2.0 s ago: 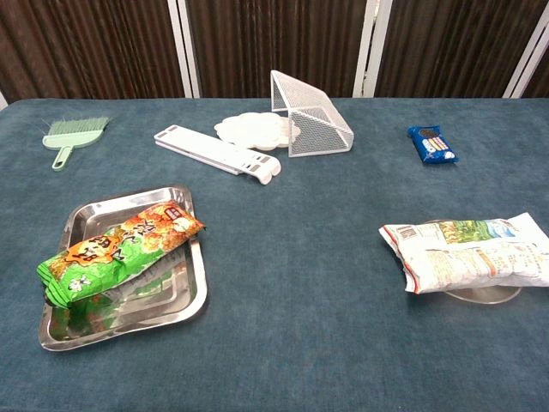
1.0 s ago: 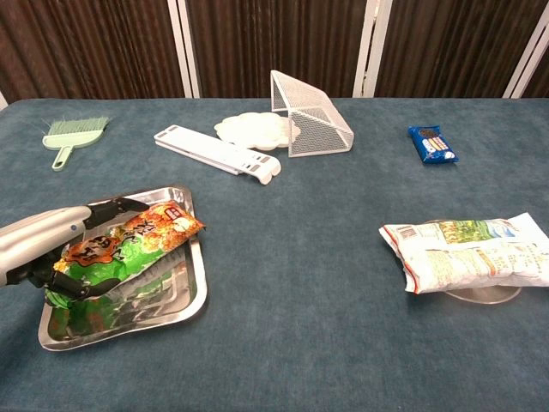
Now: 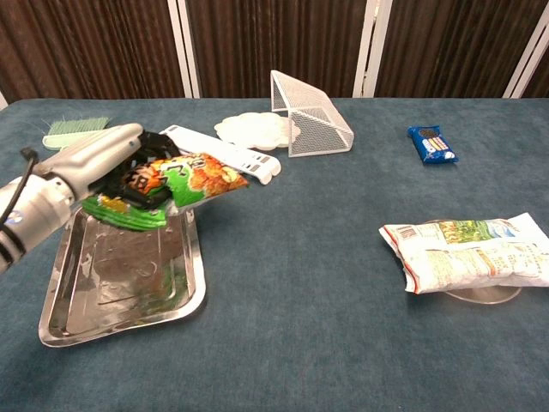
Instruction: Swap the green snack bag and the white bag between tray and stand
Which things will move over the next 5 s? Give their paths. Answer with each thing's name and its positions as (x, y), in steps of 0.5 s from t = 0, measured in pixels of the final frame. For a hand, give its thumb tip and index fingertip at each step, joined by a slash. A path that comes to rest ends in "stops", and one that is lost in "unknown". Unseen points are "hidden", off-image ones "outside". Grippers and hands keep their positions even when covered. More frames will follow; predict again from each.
green snack bag: (160, 189) (276, 176) (299, 200) (299, 200) (299, 200) (299, 200) (299, 200) (299, 200) (299, 200) (317, 189) (354, 164)
white snack bag: (472, 254) (472, 254) (472, 254) (472, 254) (472, 248) (468, 227) (376, 251) (330, 282) stops
left robot hand: (166, 196)/(177, 156) (279, 180)/(291, 143) (312, 199)/(332, 134) (73, 210)/(108, 124) outside outside outside outside outside outside outside
right robot hand: outside outside outside (547, 270)/(493, 179) (483, 275)/(453, 206) (455, 248)/(443, 185) (379, 264)/(352, 189) (373, 255)/(323, 162) (351, 202)/(314, 129) (342, 206)/(318, 149) (375, 176)/(364, 128)

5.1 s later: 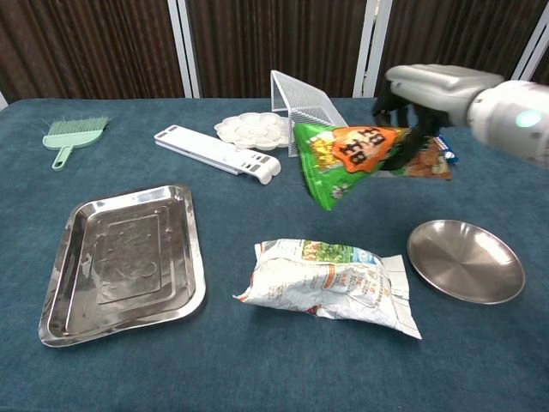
green snack bag: (364, 158) (467, 225) (459, 240) stops
white snack bag: (330, 282) (330, 282) (330, 282) (330, 282) (331, 281) (335, 284) (320, 264) (228, 241) (112, 225) (136, 241) (134, 256)
rectangular metal tray: (126, 264) (126, 264) (126, 264) (126, 264) (126, 264) (126, 264) (126, 264) (126, 264) (127, 262) (157, 257) (165, 259)
left robot hand: outside outside (0, 253)/(9, 158) (102, 297)/(156, 198) (228, 313)/(278, 228) (276, 304)/(307, 243) (281, 285)/(299, 229) (194, 266)/(210, 209) (75, 251)/(92, 194) (96, 264)/(124, 178) (100, 289)/(155, 206)
right robot hand: (383, 168)/(377, 122) (492, 236)/(480, 191) (509, 248)/(456, 160) outside outside outside outside outside outside outside outside

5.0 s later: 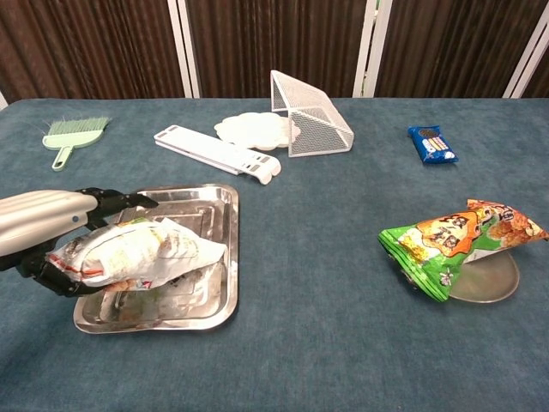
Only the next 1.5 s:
white snack bag: (136, 255) (110, 269) (109, 274) (106, 283)
left robot hand: (102, 288)/(157, 204) (69, 308)/(135, 226) (64, 320)/(131, 232) (0, 322)/(53, 221)

